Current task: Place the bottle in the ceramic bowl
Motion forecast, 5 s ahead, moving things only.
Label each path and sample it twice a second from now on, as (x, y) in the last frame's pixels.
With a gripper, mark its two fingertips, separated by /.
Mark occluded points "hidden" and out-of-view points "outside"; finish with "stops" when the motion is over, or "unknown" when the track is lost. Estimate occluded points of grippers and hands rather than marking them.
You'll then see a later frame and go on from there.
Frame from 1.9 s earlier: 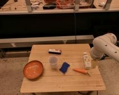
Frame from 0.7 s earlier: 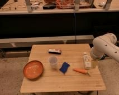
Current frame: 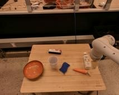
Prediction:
robot's right gripper: (92, 69)/(87, 56) (93, 69)/(86, 56) (93, 68)/(86, 56) (93, 67)/(85, 56) (93, 66)/(84, 56) (93, 66)/(83, 56) (93, 65)/(82, 57) (92, 65)/(81, 57) (92, 65)/(81, 58) (92, 65)/(80, 60) (92, 66)/(80, 61)

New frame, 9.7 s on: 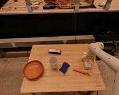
small plastic bottle with white label: (87, 62) (88, 61) (88, 61) (88, 60) (88, 58) (84, 56) (80, 54) (76, 53) (70, 53) (65, 54) (57, 54)
robot's right gripper: (92, 65)/(81, 61) (92, 64)/(82, 60) (90, 64)/(83, 61) (87, 61)/(86, 61) (86, 59)/(86, 59) (82, 57)/(82, 57) (79, 55)/(78, 55) (75, 54)/(74, 54) (69, 53)/(69, 53) (63, 54)/(63, 53) (57, 54)/(56, 53)

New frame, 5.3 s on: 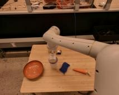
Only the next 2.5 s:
small plastic bottle with white label: (53, 54) (48, 56) (46, 57) (44, 58) (43, 59) (41, 59)
robot's right gripper: (52, 54)/(52, 54) (48, 55)/(47, 55) (45, 57)/(44, 57) (44, 58)/(43, 58) (42, 58)/(42, 58) (41, 58)/(40, 58)

